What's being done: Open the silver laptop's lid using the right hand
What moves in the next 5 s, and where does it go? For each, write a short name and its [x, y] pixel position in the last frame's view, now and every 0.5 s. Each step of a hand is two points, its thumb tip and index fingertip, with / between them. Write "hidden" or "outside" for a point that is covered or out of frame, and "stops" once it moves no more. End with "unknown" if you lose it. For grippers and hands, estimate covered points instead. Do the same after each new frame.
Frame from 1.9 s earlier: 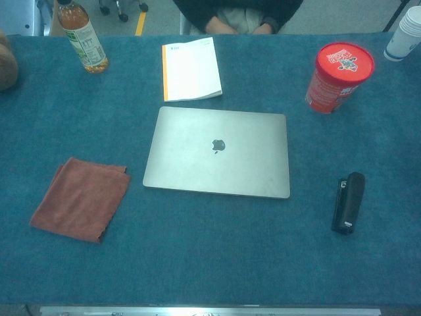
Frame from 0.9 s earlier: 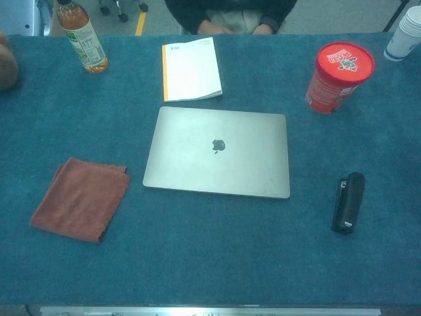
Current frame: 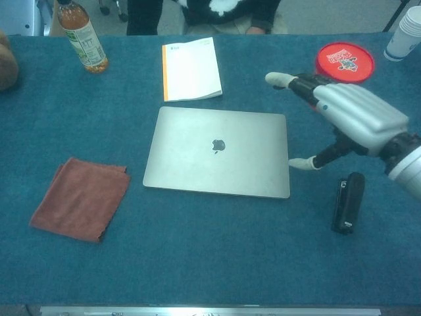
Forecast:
silver laptop: [218, 151] [218, 151] [218, 151] [218, 151] [218, 151] [217, 148] [215, 141] [213, 136] stops
right robot hand: [290, 163]/[266, 78] [237, 189]/[204, 115] [218, 199]/[185, 134] [216, 197]/[184, 135] [213, 197]/[183, 137] [210, 191]/[182, 138] [204, 174]/[178, 131] [201, 154]/[174, 115] [202, 136]/[174, 95] [202, 123]/[173, 80] [204, 114]/[175, 71]
left robot hand: outside outside outside outside outside outside outside outside [0, 186]/[14, 149] [35, 191]/[70, 164] [82, 198]/[123, 175]

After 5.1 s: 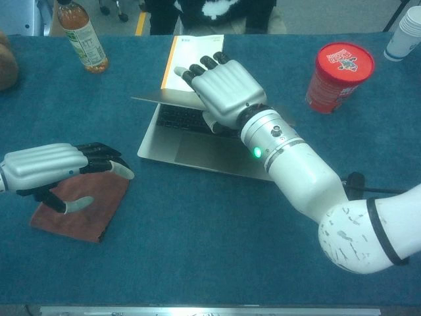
silver laptop: [213, 135] [214, 135] [214, 136] [214, 132] [216, 113] [220, 98] [222, 93] stops
right robot hand: [204, 113]/[175, 70] [206, 108]/[178, 65] [208, 105]/[179, 62] [215, 94]/[187, 50] [241, 57]/[219, 10] [270, 31]/[252, 0] [283, 19]/[267, 0] [298, 12]/[290, 0] [363, 14]/[366, 0] [414, 30]/[420, 0] outside
left robot hand: [92, 199]/[133, 176] [112, 195]/[152, 167] [126, 193]/[164, 164] [130, 194]/[167, 166] [130, 195]/[167, 167] [131, 195]/[168, 167] [130, 192]/[167, 163] [111, 169]/[146, 136] [52, 129]/[76, 87] [0, 112]/[13, 65] outside

